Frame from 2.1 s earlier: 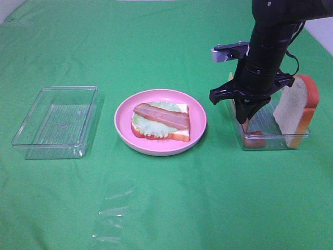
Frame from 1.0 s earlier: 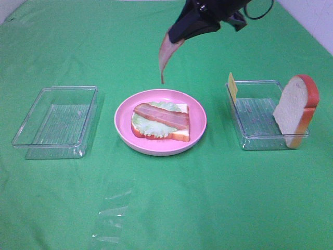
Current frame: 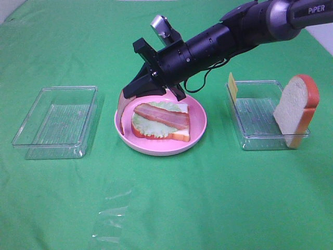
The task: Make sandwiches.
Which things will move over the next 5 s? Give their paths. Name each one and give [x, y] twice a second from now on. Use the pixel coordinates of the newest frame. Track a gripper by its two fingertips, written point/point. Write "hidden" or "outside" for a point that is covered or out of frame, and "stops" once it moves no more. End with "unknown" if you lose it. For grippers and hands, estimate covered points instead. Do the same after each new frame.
bacon strip: [122, 109] [138, 113] [149, 118] [155, 118] [161, 117] stops
black robot gripper: [124, 95]/[127, 98] [145, 104]/[148, 106] [163, 107]/[166, 109] [163, 102]/[180, 102] [160, 95]/[193, 93] [186, 68]/[229, 63] [215, 74]/[259, 74] [211, 83]/[252, 87] [209, 88]/[249, 91] [214, 91]/[244, 93] [220, 93]/[239, 95]

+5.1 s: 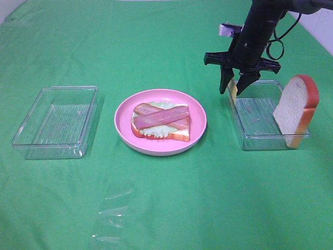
yellow cheese slice: [233, 92] [233, 92] [233, 92] [233, 92] [233, 88] [234, 80] [237, 67] [238, 42] [204, 43] [168, 65] [144, 93]
black robot gripper: [222, 94]/[238, 95] [226, 95]/[236, 95] [227, 96]/[235, 95] [229, 97]/[234, 95] [230, 88]/[235, 87] [232, 78]/[237, 76] [235, 64]/[240, 62] [238, 37]/[243, 36] [204, 36]/[208, 38] [168, 58]/[171, 61] [142, 86]/[145, 89]

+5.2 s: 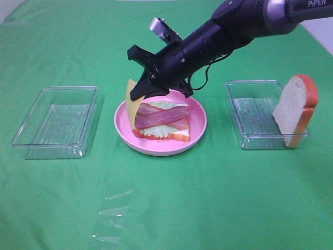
yellow cheese slice: [134, 104] [145, 112] [150, 114] [154, 117] [158, 121] stops
black robot gripper: [131, 97]/[134, 101] [148, 106]/[151, 108] [156, 109]/[160, 110] [156, 110]/[172, 110] [158, 100]/[192, 98] [192, 76]/[236, 71] [247, 60]/[296, 59] [277, 71]/[327, 72] [276, 98]/[322, 97] [284, 100]/[317, 96] [291, 102]/[312, 95]

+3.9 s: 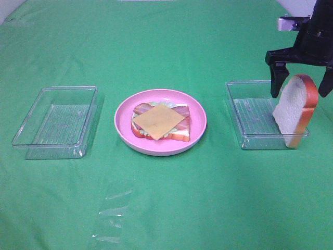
white bread slice: [296, 110] [296, 110] [296, 110] [295, 109] [295, 70] [248, 76] [172, 85] [149, 91] [152, 100] [158, 108] [161, 111]
black robot gripper: [275, 97]/[323, 97] [283, 99]/[318, 96] [290, 101]/[313, 96] [293, 102]/[311, 95] [296, 63]/[316, 55] [254, 66]/[273, 63] [179, 76]/[197, 77] [155, 83]/[171, 85] [157, 92]/[174, 93] [166, 90]/[196, 97] [202, 80]/[244, 84]

